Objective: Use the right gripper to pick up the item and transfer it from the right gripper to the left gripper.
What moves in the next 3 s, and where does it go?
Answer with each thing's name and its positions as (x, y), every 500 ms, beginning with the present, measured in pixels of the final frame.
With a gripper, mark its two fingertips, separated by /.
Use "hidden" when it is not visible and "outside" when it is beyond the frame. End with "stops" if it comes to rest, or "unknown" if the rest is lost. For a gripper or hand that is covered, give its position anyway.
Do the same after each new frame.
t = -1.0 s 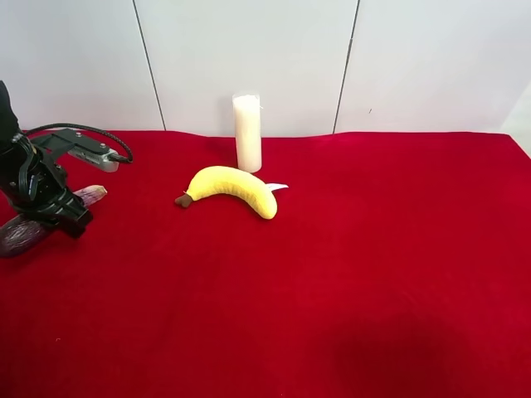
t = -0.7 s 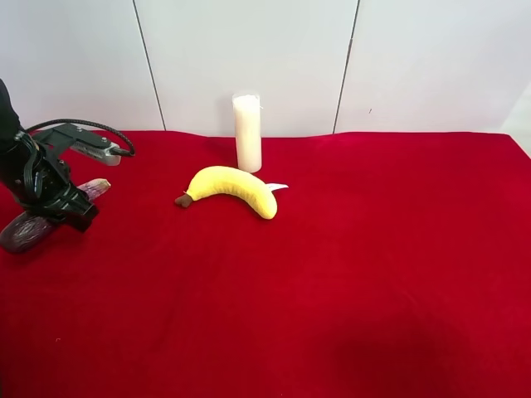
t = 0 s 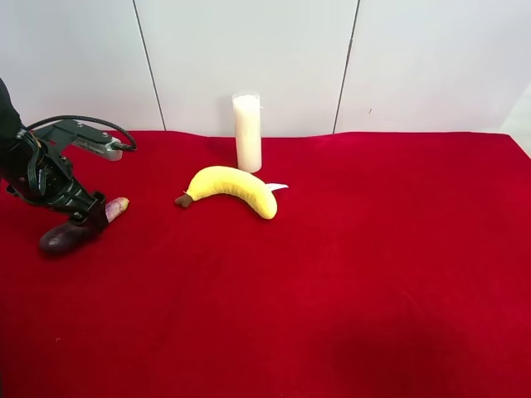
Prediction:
purple eggplant: (81, 228) (93, 239) (103, 252) stops
black robot gripper: (101, 231)/(88, 212) (104, 232)/(87, 206) (80, 211)/(65, 186) outside outside outside outside

